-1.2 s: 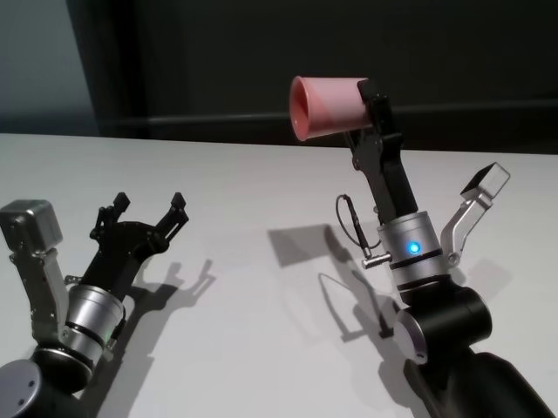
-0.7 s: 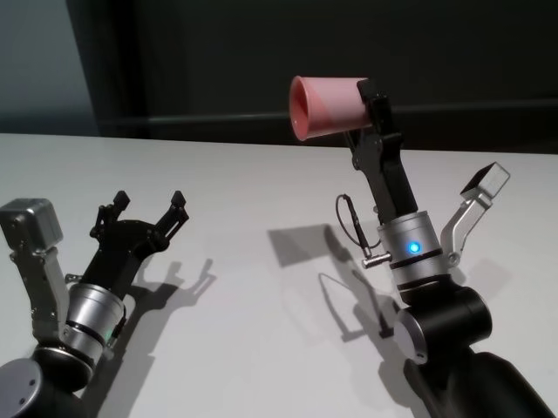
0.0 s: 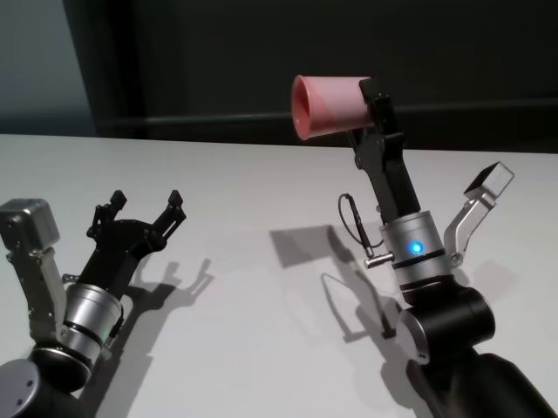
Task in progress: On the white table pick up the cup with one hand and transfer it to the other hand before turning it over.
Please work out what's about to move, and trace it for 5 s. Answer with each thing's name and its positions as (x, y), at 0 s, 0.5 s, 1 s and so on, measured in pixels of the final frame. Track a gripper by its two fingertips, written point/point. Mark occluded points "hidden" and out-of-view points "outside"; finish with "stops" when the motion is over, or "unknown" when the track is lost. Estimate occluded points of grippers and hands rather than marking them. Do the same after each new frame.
pink plastic cup: (330, 106) (339, 106) (325, 118) (306, 133) (297, 148) (277, 184) (276, 208) (280, 227) (281, 234) (282, 240) (283, 248)
robot's right gripper: (363, 78)/(348, 100) (367, 77)/(358, 98) (350, 82)/(351, 100) (316, 102)/(329, 114) (292, 125)/(315, 128) (270, 158)/(298, 150) (260, 190)/(289, 174) (261, 210)/(290, 191) (261, 220)/(289, 200) (261, 226)/(289, 206) (262, 233)/(290, 213)

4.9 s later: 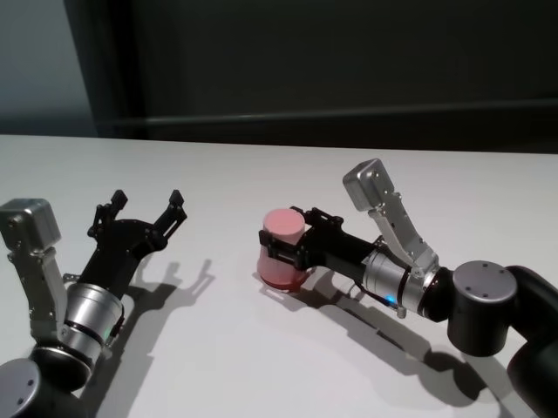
robot's right gripper: (262, 232)/(290, 212) (261, 235)/(292, 214) (256, 222)/(293, 198) (265, 189)/(307, 164) (301, 169)/(348, 147) (327, 173)/(376, 154) (346, 186)/(397, 168) (367, 200)/(420, 183) (382, 210)/(435, 195) stops

